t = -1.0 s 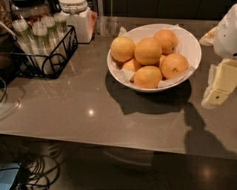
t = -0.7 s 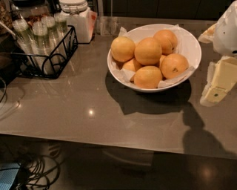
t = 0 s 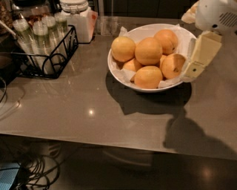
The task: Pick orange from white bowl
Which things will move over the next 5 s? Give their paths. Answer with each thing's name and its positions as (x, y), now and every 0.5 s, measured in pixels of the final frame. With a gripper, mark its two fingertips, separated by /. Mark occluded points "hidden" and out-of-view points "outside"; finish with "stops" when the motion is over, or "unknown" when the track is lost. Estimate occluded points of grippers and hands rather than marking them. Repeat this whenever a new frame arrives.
orange: (175, 66) (175, 66) (175, 66) (175, 66) (175, 66) (175, 66) (175, 66) (175, 66) (175, 66) (173, 67) (170, 69)
robot gripper: (184, 79)/(183, 19) (180, 77)/(181, 26) (176, 76)/(180, 33) (164, 71)/(172, 35) (160, 60)/(170, 35) (165, 61)/(174, 39) (170, 69)/(177, 46) (171, 72)/(179, 50) (170, 73)/(179, 51) (162, 82)/(171, 58) (160, 84)/(168, 60)

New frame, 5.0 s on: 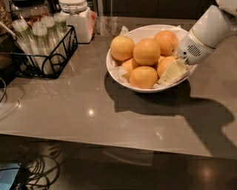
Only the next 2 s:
orange: (170, 69) (169, 68) (169, 64) (186, 55) (201, 61)
robot gripper: (160, 84)/(168, 60) (160, 82)/(168, 59) (161, 79)/(169, 55) (178, 72)/(185, 45) (193, 80)/(200, 49)

